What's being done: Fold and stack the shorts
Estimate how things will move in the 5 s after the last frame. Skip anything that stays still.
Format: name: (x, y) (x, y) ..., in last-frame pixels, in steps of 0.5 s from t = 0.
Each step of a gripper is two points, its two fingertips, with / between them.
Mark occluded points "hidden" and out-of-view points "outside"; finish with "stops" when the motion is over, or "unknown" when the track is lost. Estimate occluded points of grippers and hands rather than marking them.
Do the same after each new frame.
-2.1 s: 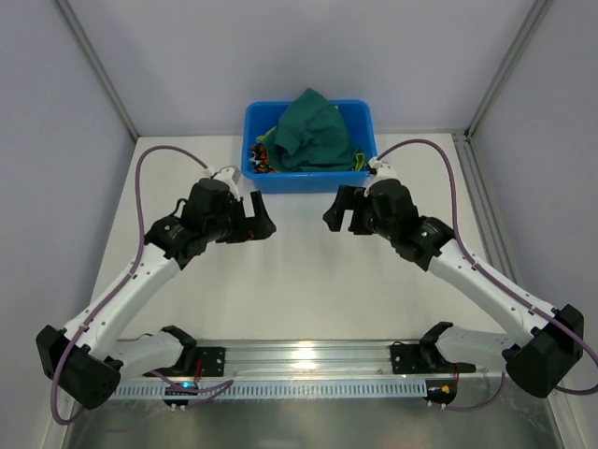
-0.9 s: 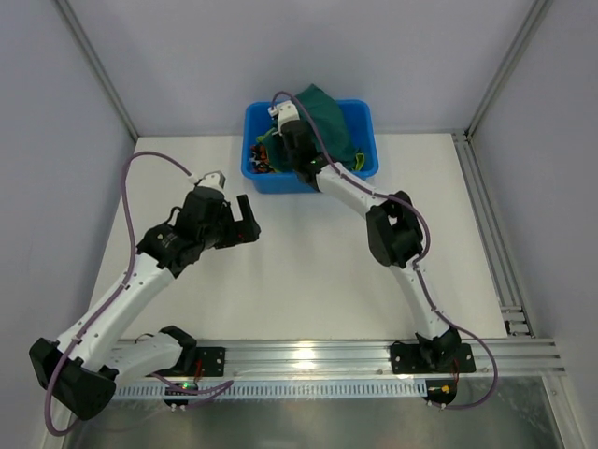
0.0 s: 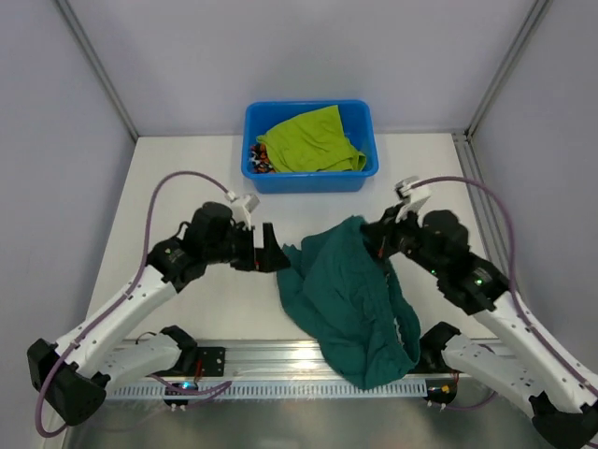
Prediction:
dark green shorts: (350, 301) (347, 289) (344, 277) (342, 274) (340, 277) (332, 286) (300, 318) (278, 339) (278, 337) (280, 318) (304, 250)
robot's left gripper: (264, 261)/(290, 263) (288, 279)/(314, 287) (359, 305)/(383, 332) (381, 315)/(400, 343) (375, 297)/(375, 298) (277, 233)/(278, 233) (258, 272)/(259, 272) (258, 277)/(258, 277) (258, 275)/(258, 275) (246, 248)/(246, 248) (230, 240)/(230, 241)
robot's right gripper: (363, 226)/(363, 226) (346, 215)/(346, 215) (388, 222)/(388, 222) (393, 231)/(393, 231) (409, 212)/(409, 212) (442, 157)/(443, 158) (337, 273)/(353, 270) (293, 251)/(305, 248) (282, 260)/(289, 258) (314, 227)/(314, 227) (395, 201)/(395, 201)

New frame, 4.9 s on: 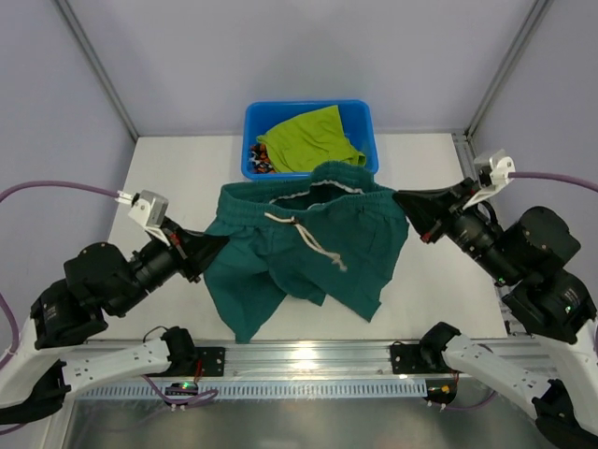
dark green shorts: (305, 245) (303, 281) (303, 314) (316, 310) (332, 297) (342, 288) (344, 283) (338, 280) (334, 279) stops
robot's left gripper: (228, 235)/(229, 235) (199, 216)/(200, 216) (250, 243)/(255, 243) (236, 212)/(259, 205) (253, 239)/(273, 235) (234, 259)/(256, 256) (252, 285)/(253, 284) (214, 240)/(224, 237) (303, 293)/(320, 303) (333, 347)/(348, 361) (341, 363)/(350, 370)
robot's right gripper: (395, 190)/(395, 190) (409, 189)/(409, 189) (366, 231)/(366, 231) (384, 231)/(384, 231) (421, 234)/(421, 234) (445, 232)/(445, 232) (443, 230)/(443, 230) (440, 230)/(440, 230) (434, 234)/(434, 234) (432, 232)/(432, 232) (425, 229)/(435, 238)

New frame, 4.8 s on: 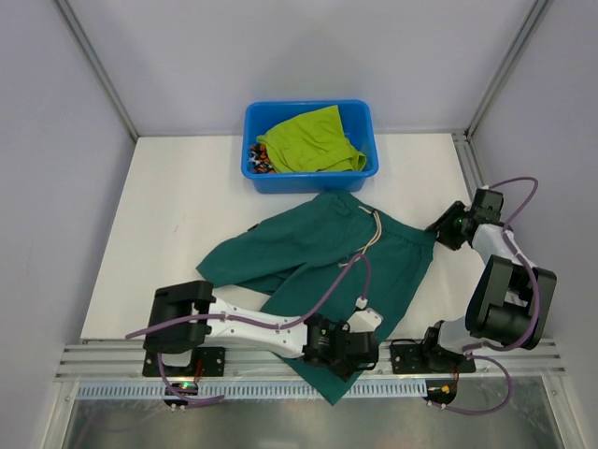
dark green shorts: (330, 281) (328, 281) (326, 281) (326, 281) (326, 281) (326, 281) (326, 281) (328, 280) (342, 276) (351, 273) (343, 275)
robot's left gripper: (337, 360)/(350, 371) (343, 367)/(343, 368) (340, 359)/(346, 364) (328, 359)/(339, 366) (330, 366)/(335, 370) (330, 367)/(330, 367) (322, 367)/(332, 373) (322, 378)/(329, 382) (327, 377)/(327, 377) (330, 373)/(343, 381) (353, 378)/(369, 390)
robot's right gripper: (428, 229)/(436, 238) (421, 236)/(432, 243) (423, 239)/(433, 246) (418, 252)/(419, 253) (418, 252)/(418, 252) (419, 250)/(419, 250) (419, 249)/(419, 249) (418, 249)/(418, 249) (421, 244)/(421, 244) (436, 226)/(436, 226) (433, 237)/(433, 237)

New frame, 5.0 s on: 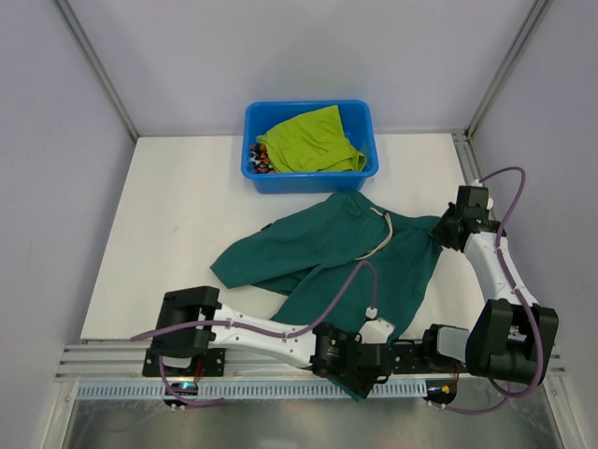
dark green shorts: (343, 275) (343, 273) (350, 260) (343, 220) (304, 178) (295, 192) (324, 240) (325, 237) stops
robot's left gripper: (352, 377)/(368, 389) (363, 391)/(365, 393) (355, 344)/(355, 344) (310, 259)/(310, 259) (153, 130)/(154, 130) (221, 231)/(221, 231) (245, 282)/(245, 282) (247, 211)/(247, 211) (225, 195)/(240, 192) (241, 265)/(258, 262) (254, 284)/(268, 282)
robot's right gripper: (433, 237)/(433, 237) (434, 236)/(434, 236) (438, 187)/(438, 187) (432, 163)/(432, 163) (309, 44)/(309, 44) (420, 156)/(420, 156) (435, 237)/(435, 237) (430, 213)/(430, 213) (399, 194)/(410, 201) (408, 216)/(423, 225) (406, 236)/(419, 245)

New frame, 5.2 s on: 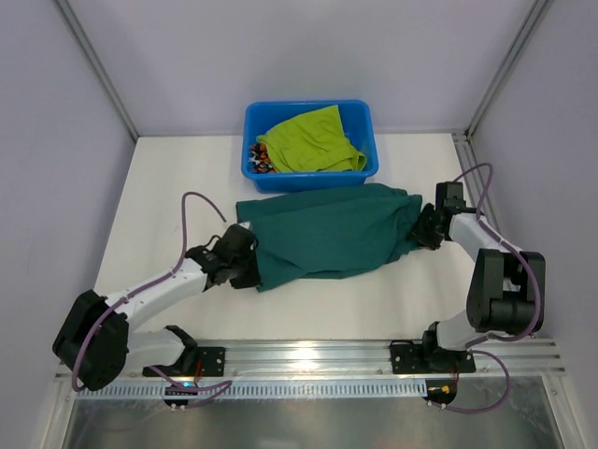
dark green shorts: (327, 233) (335, 236) (343, 240) (343, 240) (343, 240) (343, 240) (342, 241) (340, 243) (334, 255) (330, 263) (330, 263)
robot's left gripper: (260, 283)/(261, 283) (234, 265)/(234, 265) (225, 244)/(245, 238) (243, 229)/(260, 225) (250, 228)/(250, 227) (248, 268)/(258, 265) (248, 229)/(266, 225) (261, 245)/(261, 245) (246, 289)/(265, 284) (256, 262)/(274, 267) (261, 273)/(263, 274)
robot's right gripper: (409, 239)/(417, 244) (424, 249)/(424, 250) (426, 238)/(442, 247) (397, 223)/(413, 230) (365, 229)/(381, 232) (386, 236)/(403, 242) (390, 233)/(406, 240) (388, 233)/(405, 240) (395, 230)/(411, 237) (394, 213)/(410, 221) (398, 218)/(401, 219)

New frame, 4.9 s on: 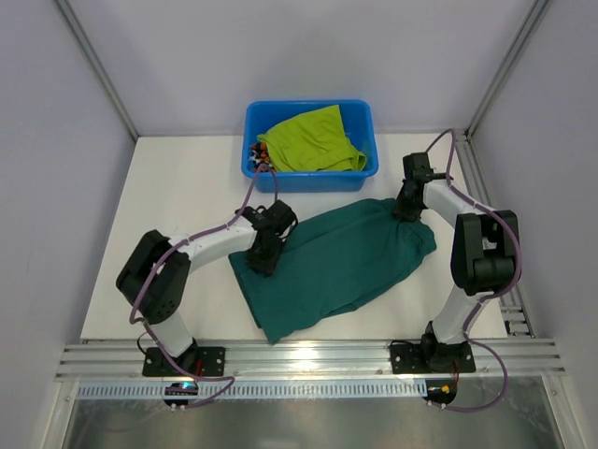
dark green shorts: (330, 263) (330, 263) (330, 263) (330, 263) (327, 260) (311, 244) (309, 239) (311, 239) (311, 237) (314, 231) (319, 232)
robot's left gripper: (259, 272)/(266, 275) (255, 267)/(256, 267) (262, 260)/(275, 266) (273, 265)/(273, 265) (265, 253)/(265, 253) (246, 220)/(246, 220) (219, 217)/(239, 219) (219, 278)/(240, 276) (239, 284)/(240, 283) (220, 277)/(230, 276) (224, 246)/(239, 242)
robot's right gripper: (397, 217)/(402, 220) (399, 218)/(399, 218) (398, 217)/(398, 217) (398, 218)/(398, 218) (402, 214)/(402, 214) (386, 203)/(386, 203) (378, 201)/(391, 209) (399, 218)/(414, 228) (399, 236)/(404, 239) (409, 238)/(409, 239) (408, 232)/(419, 237)

